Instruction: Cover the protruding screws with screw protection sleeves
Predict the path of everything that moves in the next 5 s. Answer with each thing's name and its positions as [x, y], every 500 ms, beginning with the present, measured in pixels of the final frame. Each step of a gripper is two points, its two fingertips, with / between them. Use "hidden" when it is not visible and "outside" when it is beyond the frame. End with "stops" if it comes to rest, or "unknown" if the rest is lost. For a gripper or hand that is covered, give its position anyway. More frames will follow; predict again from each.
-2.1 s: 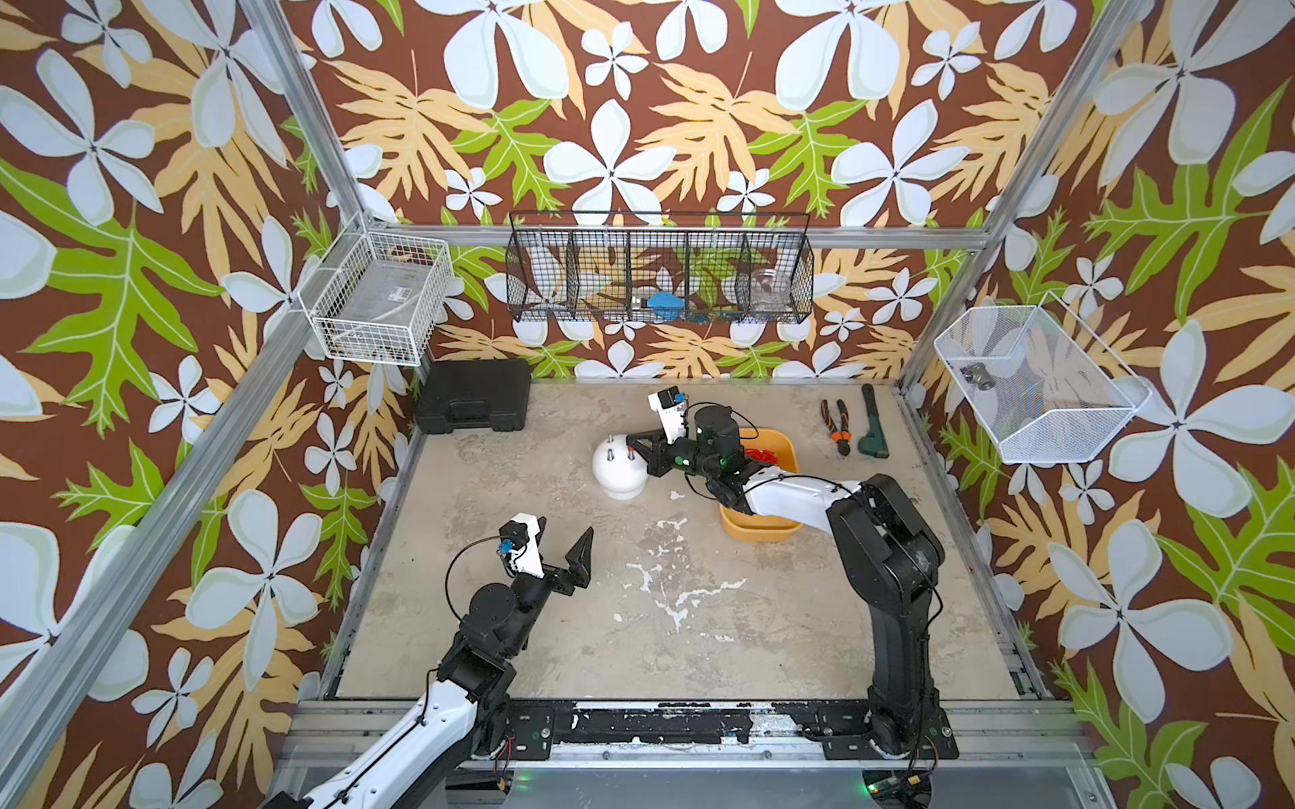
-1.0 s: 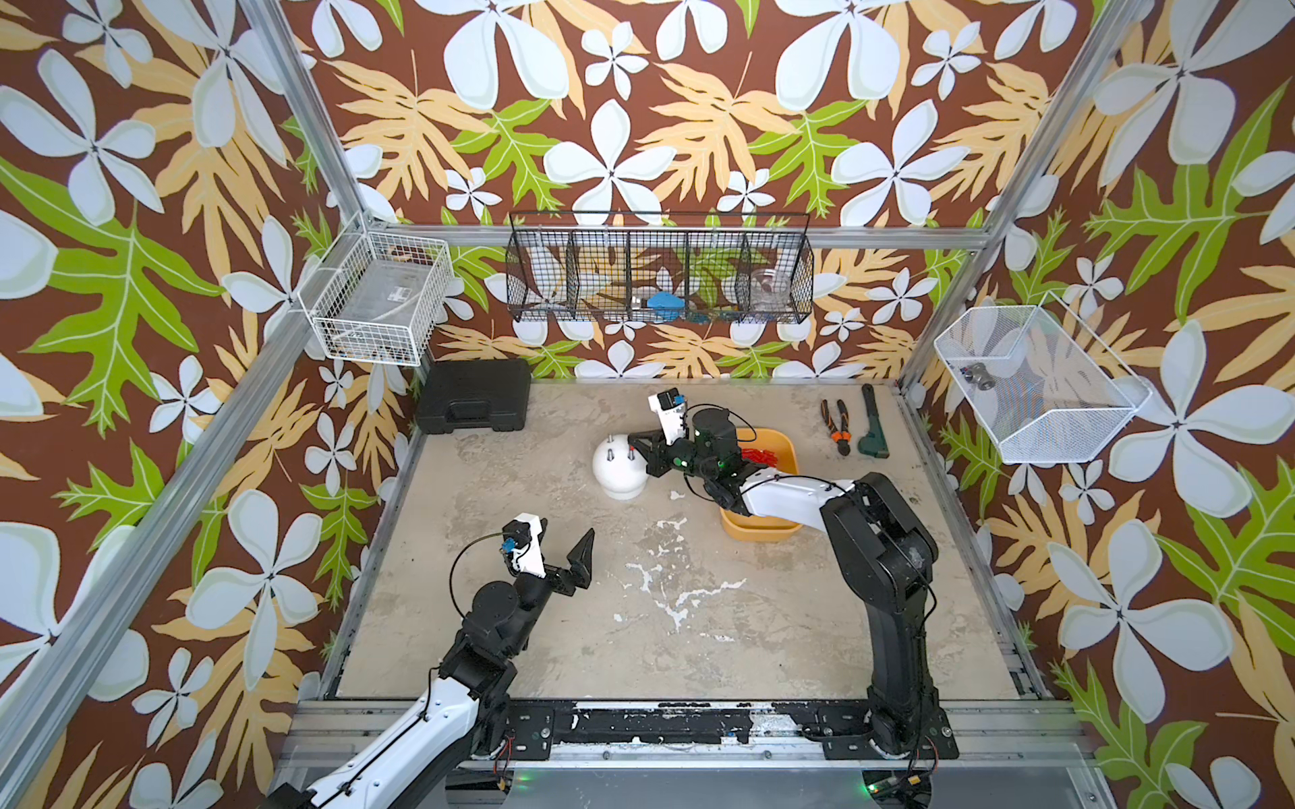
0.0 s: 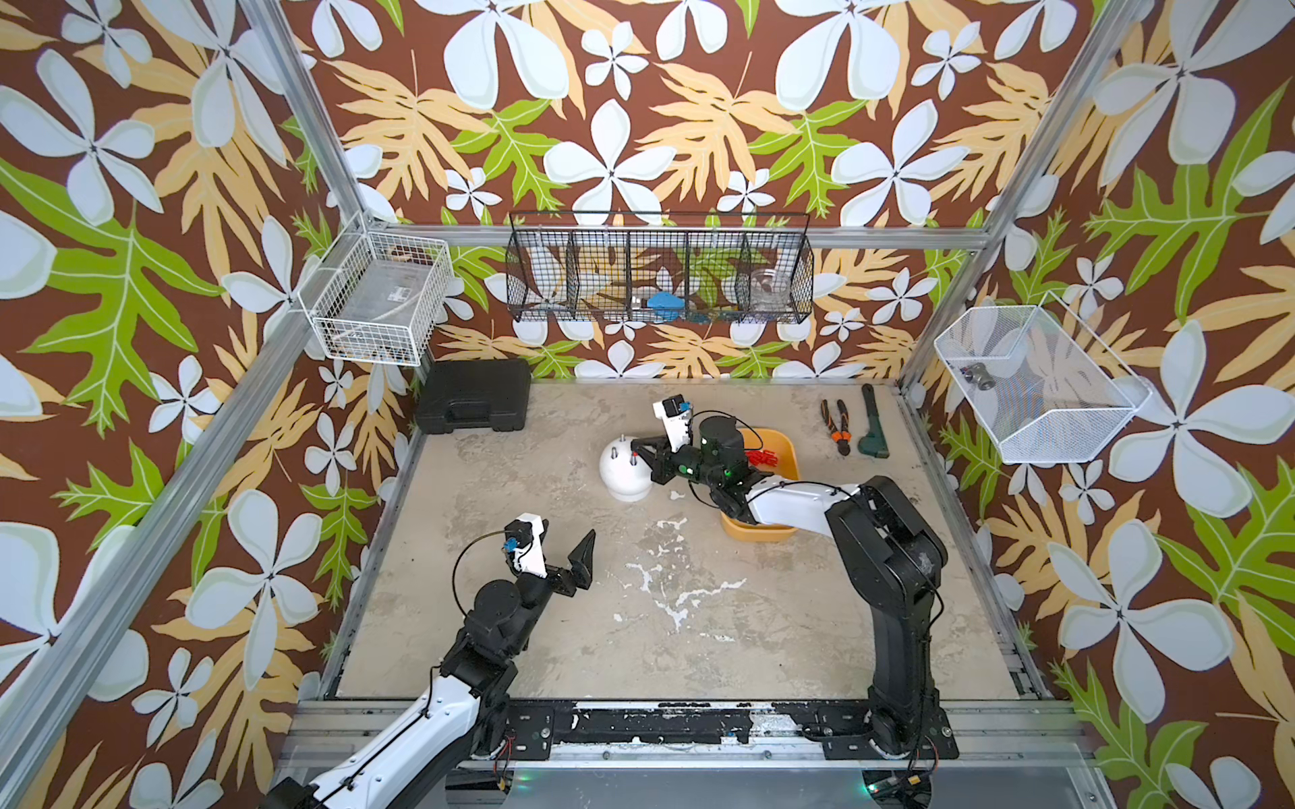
white dome with screws: [625, 469] [625, 469] [625, 469] [625, 471] [625, 471] [626, 471] [628, 473] [631, 478] [635, 486] [639, 499] [639, 502]
red screw sleeve: [631, 447] [629, 449] [629, 447] [629, 447] [629, 447] [630, 448] [632, 451] [634, 457] [637, 467] [641, 476] [641, 479]
robot's right gripper: [631, 445]/[632, 444] [629, 446]/[630, 446] [630, 443]/[631, 443] [630, 442]/[631, 442] [631, 444]/[631, 443] [632, 447]/[632, 446] [633, 449]/[634, 448] [636, 453]/[636, 453] [637, 473]/[638, 472] stops

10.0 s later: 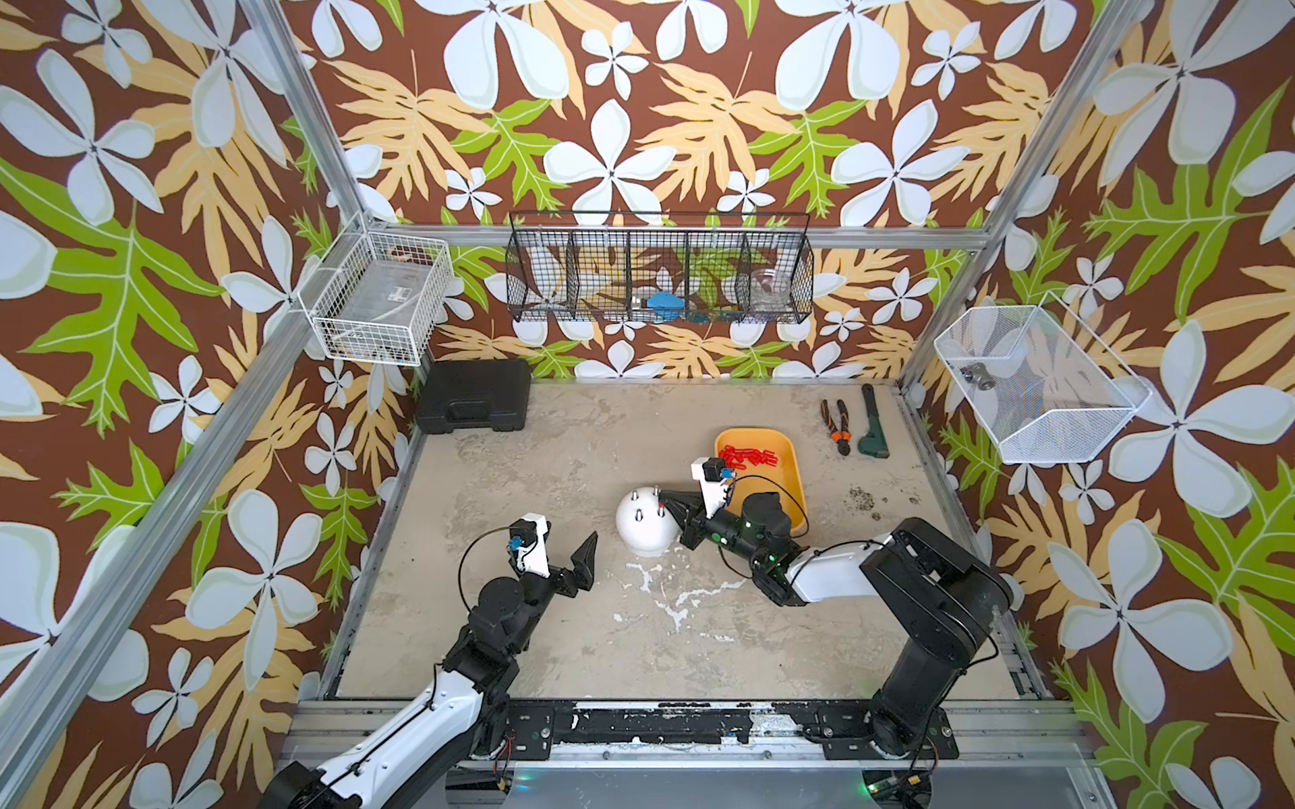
red screw sleeve: [658, 500] [662, 502] [658, 504] [656, 504] [739, 595] [744, 645] [747, 676] hidden hidden [680, 576] [677, 588]
robot's left gripper: [550, 524]/[594, 534] [550, 524]/[594, 534] [550, 524]/[594, 534] [550, 525]/[594, 535] [550, 524]/[594, 534] [599, 535]/[636, 556] [591, 533]/[631, 556] [588, 532]/[630, 555] [593, 532]/[633, 556] [627, 560]/[640, 600] [669, 575]/[675, 613]
robot's right gripper: [661, 496]/[662, 495] [662, 497]/[667, 493] [659, 500]/[667, 493] [656, 499]/[673, 486] [690, 471]/[703, 469] [738, 612]/[749, 611] [739, 694]/[755, 687] [736, 700]/[739, 698] [695, 610]/[696, 609] [687, 577]/[688, 576] [683, 591]/[683, 590]

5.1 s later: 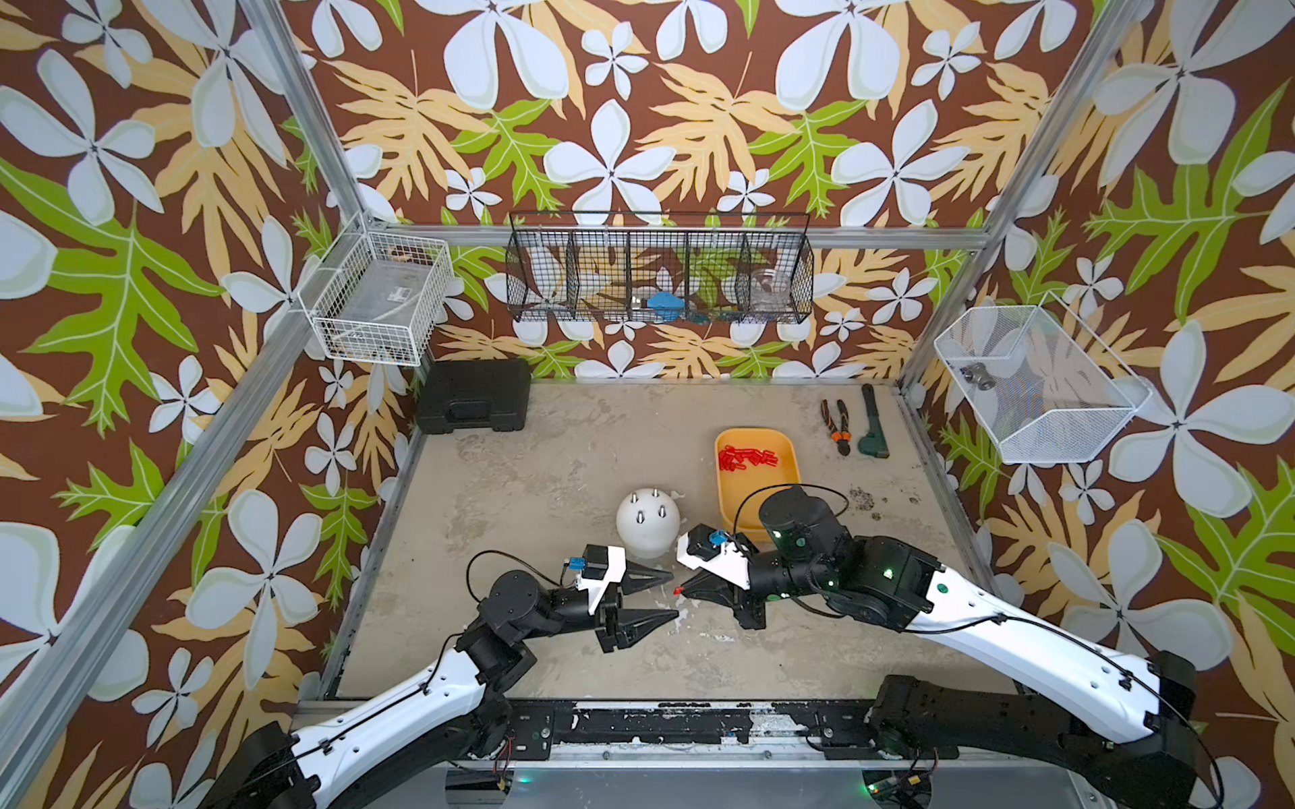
red screw sleeve: [676, 591] [676, 593] [679, 593] [665, 565] [645, 533] stops
robot's left gripper: [672, 577]/[677, 612] [677, 589]/[678, 597] [679, 591]/[679, 593] [671, 580]/[671, 582] [632, 520]/[632, 521] [630, 526]/[630, 528] stops
robot's right gripper: [683, 593]/[683, 591] [681, 595]/[681, 593] [683, 597]/[683, 596] [682, 591]/[686, 568] [725, 479]/[734, 459] [692, 519]/[686, 495] [660, 524]/[658, 505] [646, 532]/[644, 515] [642, 533]/[641, 524] stops

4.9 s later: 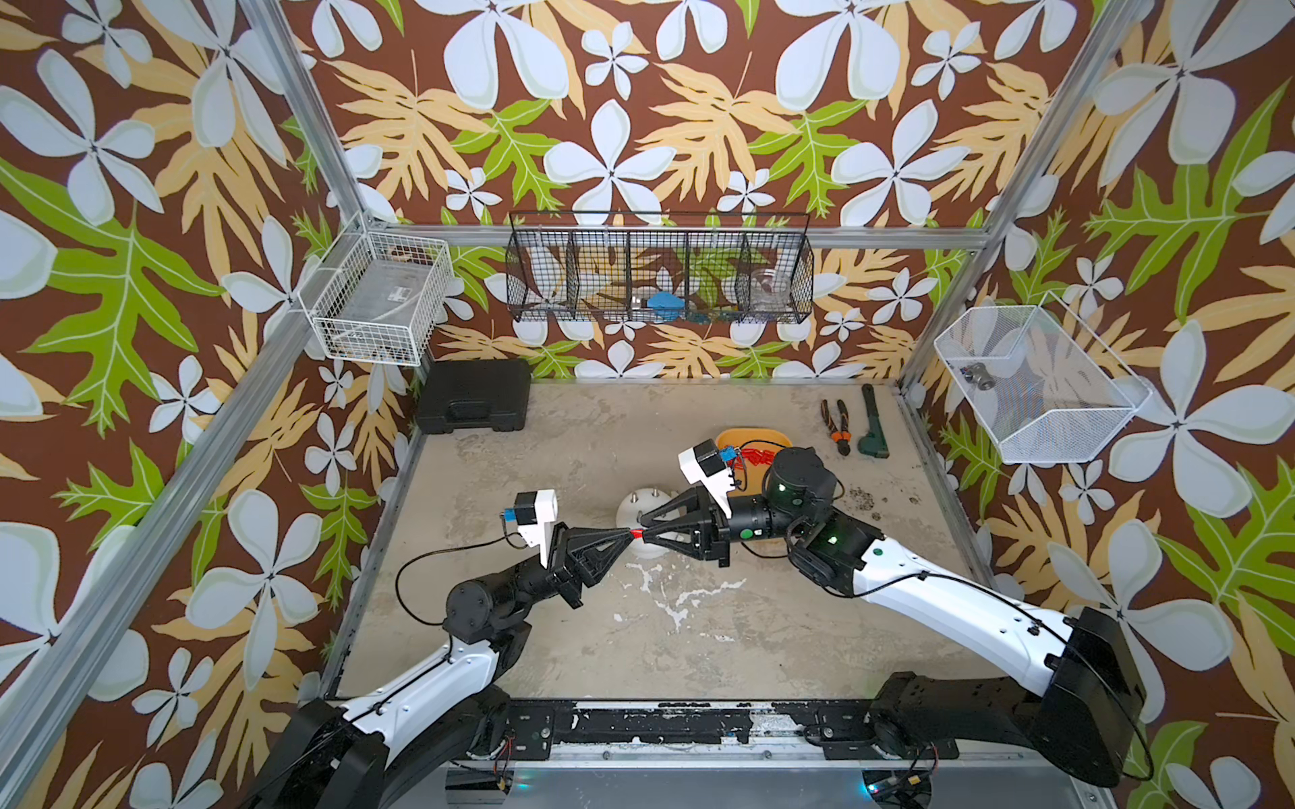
red screw sleeve: [637, 532] [637, 532] [658, 514] [673, 565] [670, 570] [666, 571] [666, 568] [666, 533] [666, 505] stops
robot's left gripper: [630, 532]/[630, 534] [631, 532]/[631, 534] [625, 544]/[643, 584] [648, 550]/[672, 589] [661, 556]/[678, 586] [668, 562]/[674, 574] [668, 565]/[671, 571] [623, 556]/[639, 576] [591, 541]/[612, 557] stops
robot's right gripper: [644, 535]/[643, 522] [643, 530]/[643, 529] [663, 511]/[664, 511] [681, 562]/[682, 562] [673, 567]/[673, 566] [670, 568]/[670, 567] [670, 567]/[671, 567] [677, 538]/[678, 538] [672, 499]/[673, 498] stops

